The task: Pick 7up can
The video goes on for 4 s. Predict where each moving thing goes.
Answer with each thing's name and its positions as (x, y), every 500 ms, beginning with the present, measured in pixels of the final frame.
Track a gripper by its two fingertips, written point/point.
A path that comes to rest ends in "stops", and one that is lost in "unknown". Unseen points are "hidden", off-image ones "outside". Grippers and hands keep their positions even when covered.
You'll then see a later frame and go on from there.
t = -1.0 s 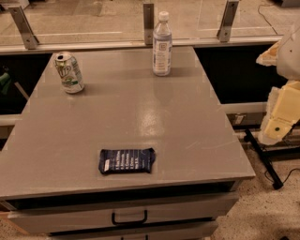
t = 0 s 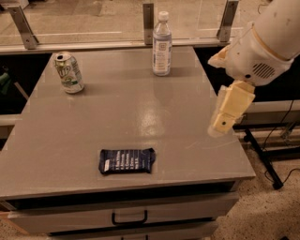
robot gripper: (214, 133)/(210, 62) (159, 116)/(164, 48) (141, 111)/(148, 44) (119, 102)/(133, 42) (95, 92)/(114, 39) (76, 88)/(97, 42) (64, 85)/(85, 47) (57, 81)/(75, 52) (61, 76)/(72, 57)

